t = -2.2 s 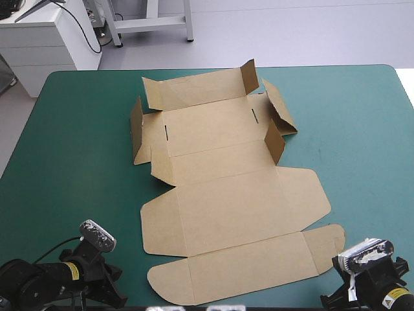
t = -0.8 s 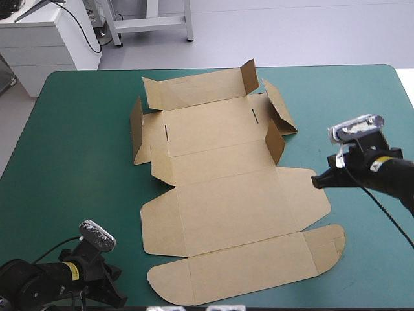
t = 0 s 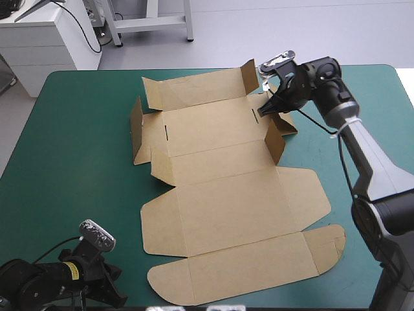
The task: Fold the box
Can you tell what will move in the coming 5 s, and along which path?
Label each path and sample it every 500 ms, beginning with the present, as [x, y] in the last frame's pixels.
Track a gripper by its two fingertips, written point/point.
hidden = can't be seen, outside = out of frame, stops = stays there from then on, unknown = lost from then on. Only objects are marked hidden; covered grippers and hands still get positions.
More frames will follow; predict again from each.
brown cardboard box: [231, 187] [231, 187] [231, 187] [231, 187] [233, 182] [236, 182] [239, 189] [233, 192] [215, 194] [208, 197] [210, 198]
right gripper: [271, 109]/[291, 101] [267, 111]/[288, 104] [265, 114]/[286, 107] [274, 113]/[280, 111] [267, 102]/[271, 101] [254, 96]/[256, 94] [232, 100]/[234, 97] [207, 107]/[208, 103] [183, 115]/[183, 111] [173, 123]/[173, 120] [171, 131]/[171, 125]

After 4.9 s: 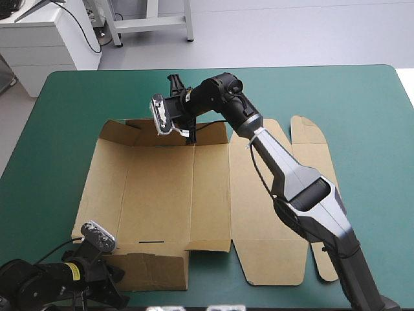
left gripper: [121, 270]/[124, 273] [121, 270]/[124, 273] [122, 270]/[124, 273] [122, 270]/[124, 273] [122, 270]/[124, 273] [121, 270]/[124, 273] [120, 264]/[122, 267] [118, 253]/[120, 257] [103, 216]/[105, 219] [135, 189]/[137, 193] [138, 173]/[138, 177]
right gripper: [171, 130]/[171, 126] [173, 132]/[172, 121] [181, 129]/[184, 108] [204, 109]/[220, 92] [248, 78]/[273, 63] [296, 132]/[321, 120] [325, 179]/[351, 169] [340, 220]/[367, 212] stops

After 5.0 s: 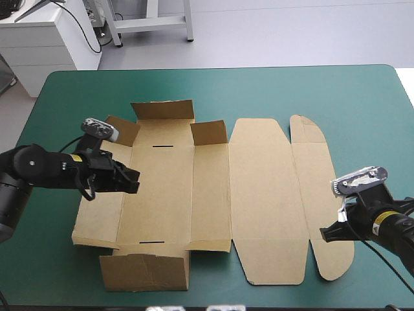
brown cardboard box: [210, 196] [210, 196] [210, 196] [210, 196] [211, 196] [213, 196] [214, 195] [224, 183] [245, 190] [243, 203] [237, 208]
left gripper: [138, 172]/[138, 176] [89, 174]/[87, 179] [89, 205]/[75, 207] [108, 199]/[90, 206] [118, 201]/[100, 206] [113, 203]/[109, 205] [113, 203]/[110, 205] [125, 154]/[122, 156] [171, 118]/[168, 117] [202, 119]/[201, 117] [197, 123]/[197, 120]
right gripper: [338, 218]/[365, 210] [337, 218]/[365, 209] [336, 216]/[364, 207] [336, 216]/[364, 207] [336, 216]/[364, 207] [336, 216]/[364, 207] [336, 216]/[364, 207] [336, 216]/[364, 207] [342, 216]/[370, 207] [350, 217]/[377, 209] [352, 218]/[379, 210]

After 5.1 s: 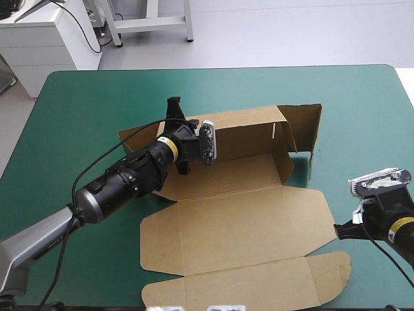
brown cardboard box: [236, 209] [231, 214] [231, 214] [231, 214] [231, 214] [230, 215] [228, 215] [226, 215] [225, 215] [222, 216] [215, 218]
left gripper: [197, 123]/[197, 121] [201, 129]/[201, 127] [201, 131]/[201, 128] [200, 131]/[200, 128] [200, 131]/[200, 128] [199, 130]/[199, 128] [197, 130]/[197, 127] stops
right gripper: [352, 218]/[379, 210] [351, 217]/[379, 209] [341, 191]/[370, 184] [313, 129]/[341, 125] [293, 117]/[316, 113] [288, 128]/[309, 125] [286, 140]/[304, 138] [284, 154]/[299, 150] [285, 172]/[294, 157] [284, 168]/[291, 159] [281, 174]/[292, 163]

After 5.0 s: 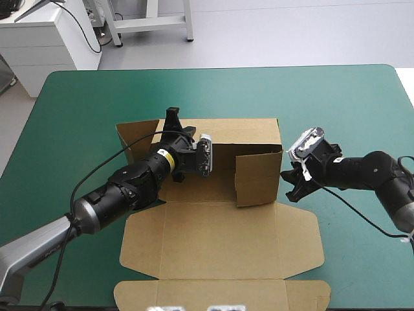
brown cardboard box: [215, 218] [219, 216] [221, 215] [222, 215] [226, 217] [235, 220] [238, 221] [245, 221] [250, 214] [252, 205] [248, 198]
left gripper: [195, 130]/[195, 127] [195, 138]/[194, 126] [195, 147]/[193, 125] [195, 160]/[194, 131] [201, 175]/[200, 141] [213, 191]/[212, 156] [147, 135]/[131, 110] [102, 133]/[88, 116] [97, 136]/[82, 120] stops
right gripper: [281, 174]/[292, 163] [271, 172]/[285, 159] [259, 168]/[276, 154] [265, 163]/[274, 155] [270, 159]/[274, 156] [270, 159]/[274, 156] [272, 159]/[275, 156] [281, 158]/[285, 156] [288, 151]/[292, 149] [284, 133]/[288, 131] [277, 132]/[282, 130]

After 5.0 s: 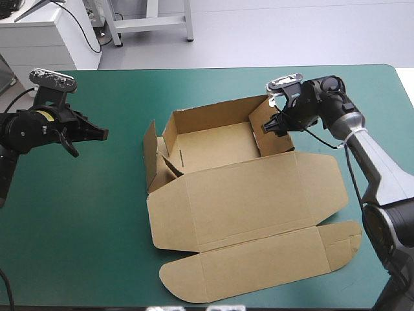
brown cardboard box: [248, 198] [248, 199] [249, 202] [254, 201] [266, 188] [273, 172] [273, 170] [267, 160] [271, 161] [271, 161] [261, 156]
left gripper: [96, 135]/[82, 119] [99, 133]/[87, 119] [97, 133]/[88, 123] [94, 132]/[88, 127] [97, 134]/[94, 130] [123, 140]/[122, 137] [156, 141]/[155, 137] [171, 133]/[171, 129] [183, 122]/[183, 118] [186, 117]/[186, 113] [187, 115]/[187, 111]
right gripper: [277, 132]/[282, 130] [276, 139]/[283, 136] [276, 138]/[282, 135] [283, 134]/[288, 132] [305, 120]/[309, 118] [322, 105]/[326, 103] [322, 104]/[326, 102] [320, 97]/[324, 95] [321, 97]/[325, 95] [318, 98]/[322, 96] [304, 97]/[308, 95]

